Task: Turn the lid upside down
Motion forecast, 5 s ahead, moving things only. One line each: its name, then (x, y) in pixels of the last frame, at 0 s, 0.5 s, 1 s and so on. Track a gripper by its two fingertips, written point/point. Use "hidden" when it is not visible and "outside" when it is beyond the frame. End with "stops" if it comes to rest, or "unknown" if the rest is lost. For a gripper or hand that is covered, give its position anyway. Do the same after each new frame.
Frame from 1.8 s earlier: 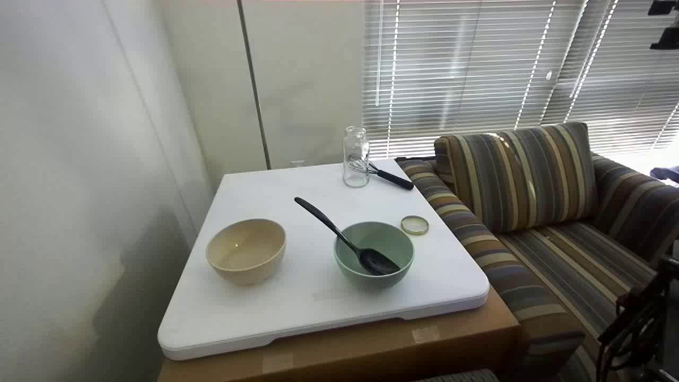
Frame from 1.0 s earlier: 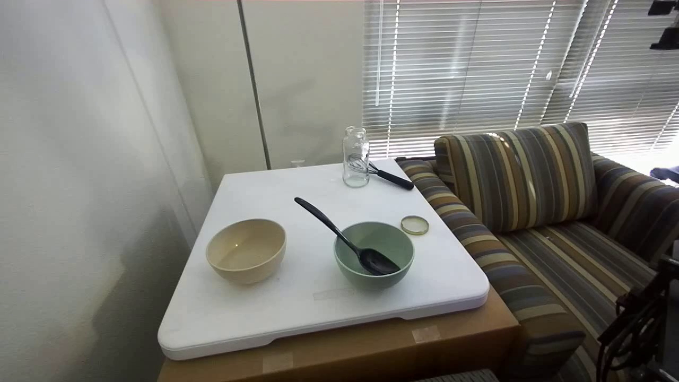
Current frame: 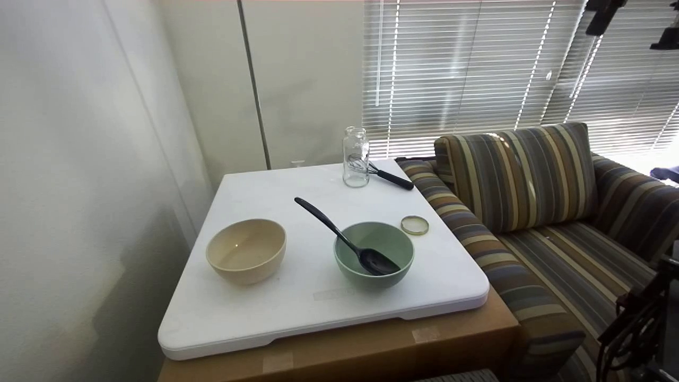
gripper: (593, 31)/(594, 10) (538, 74)/(531, 60) (493, 90)/(482, 73) (474, 97)/(462, 80) (473, 102)/(460, 86) (461, 135)/(443, 122) (438, 158)/(416, 152) (429, 177)/(404, 175) (436, 195)/(411, 200) (442, 203)/(415, 211) (447, 205)/(420, 214)

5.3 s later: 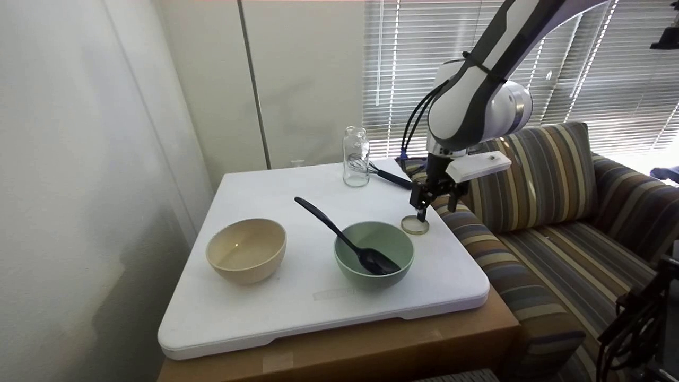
gold metal jar lid: (415, 225) (415, 225) (420, 223) (417, 228) (417, 226) (417, 208) (409, 203) (402, 194) (396, 189) (394, 192) (397, 201)
gripper: (449, 210)/(422, 219) (447, 217)/(426, 225) (436, 220)/(430, 223) (429, 225)/(428, 225) (431, 231)/(430, 231) (430, 212)/(429, 211) (425, 216)/(424, 216) (414, 206)/(413, 205) (407, 202)/(406, 201) (406, 205)/(404, 204) (407, 212)/(406, 212)

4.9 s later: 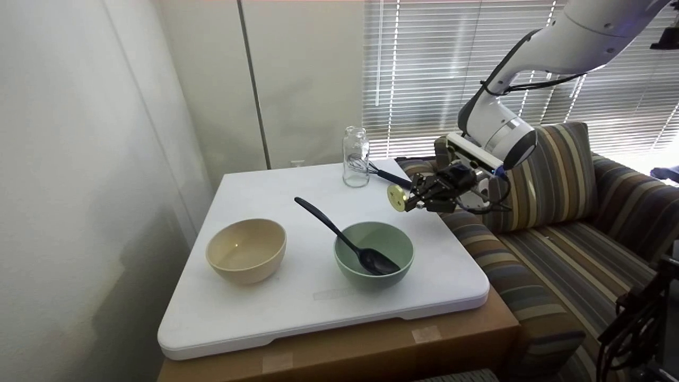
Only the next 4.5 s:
gold metal jar lid: (397, 198) (397, 207) (397, 214) (392, 215) (386, 225) stops
gripper: (407, 211)/(406, 210) (407, 219)/(406, 218) (407, 228)/(406, 227) (410, 231)/(401, 222) (407, 223)/(407, 223) (419, 233)/(405, 222) (433, 238)/(399, 220) (438, 234)/(403, 227) (431, 210)/(401, 214) (423, 180)/(396, 189)

